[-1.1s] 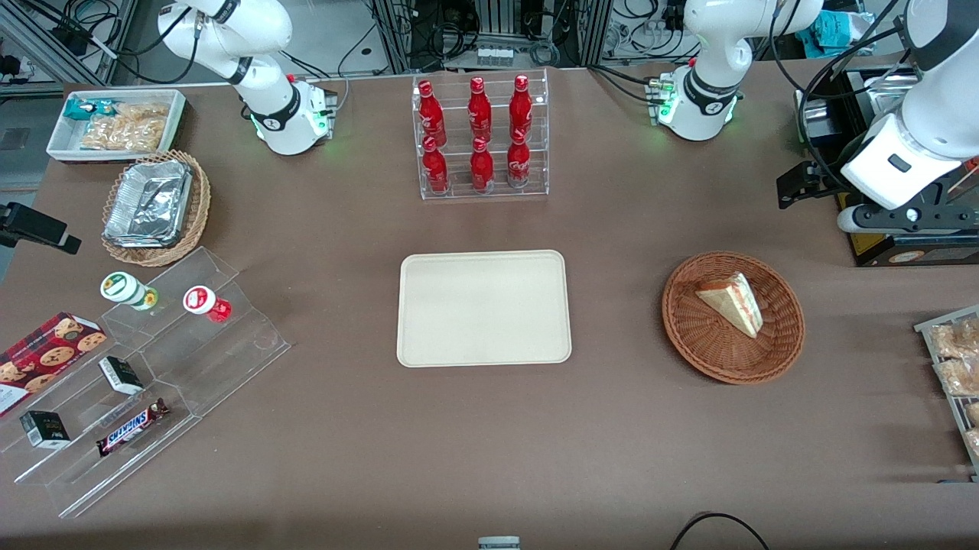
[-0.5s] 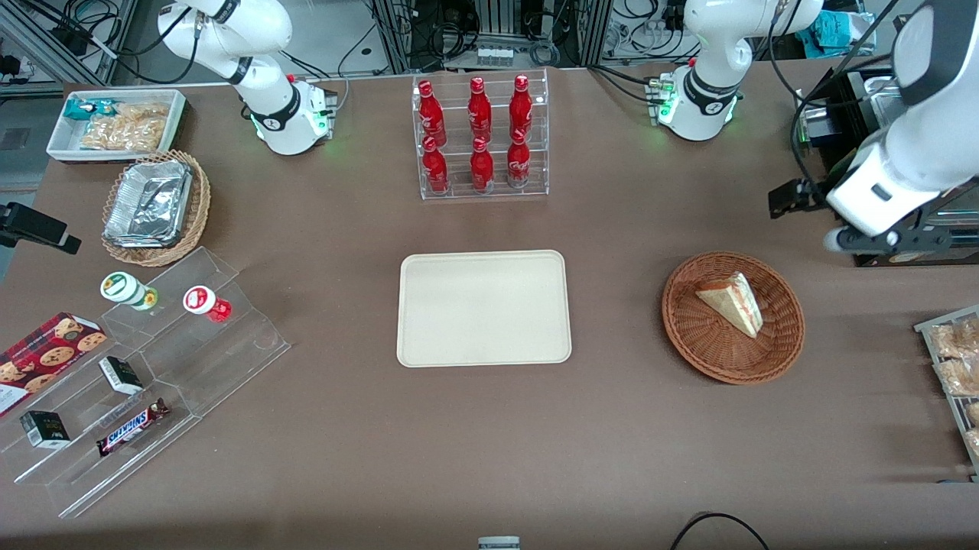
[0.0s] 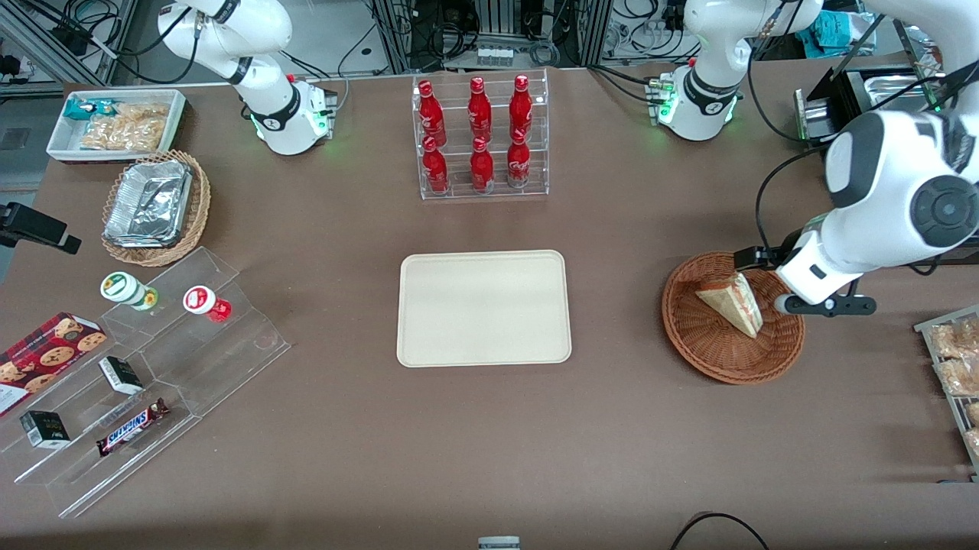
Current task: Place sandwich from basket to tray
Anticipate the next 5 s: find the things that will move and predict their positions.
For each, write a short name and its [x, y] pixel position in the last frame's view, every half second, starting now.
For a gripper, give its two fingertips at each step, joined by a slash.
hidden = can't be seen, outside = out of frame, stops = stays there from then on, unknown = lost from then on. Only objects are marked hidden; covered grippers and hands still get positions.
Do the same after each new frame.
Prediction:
triangular sandwich: [733, 302] [733, 302] [733, 302] [733, 302] [733, 303] [731, 300] [683, 296] [594, 296] [506, 295] [476, 296] [477, 296]
gripper: [740, 266]/[791, 267] [743, 275]/[790, 268] [743, 302]/[775, 271] [730, 308]/[754, 276] [719, 314]/[739, 282] [725, 301]/[731, 292] [688, 285]/[693, 281] [567, 290]/[574, 288] [484, 282]/[490, 281] [474, 282]/[479, 281] [461, 284]/[486, 282]

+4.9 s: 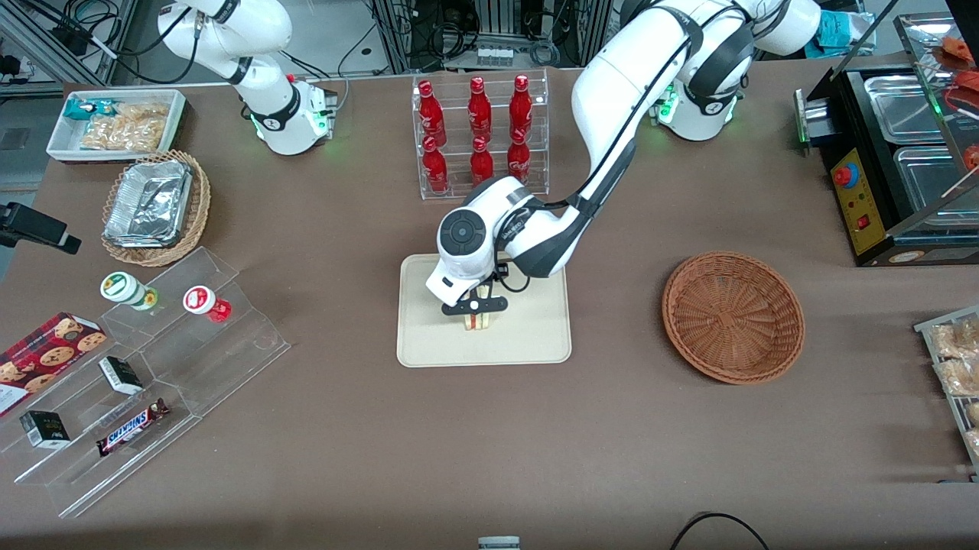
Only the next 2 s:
gripper: [467, 284]/[485, 282] [463, 266]/[507, 260] [564, 263]/[612, 253] [678, 236]/[732, 231] [755, 219]/[815, 212]

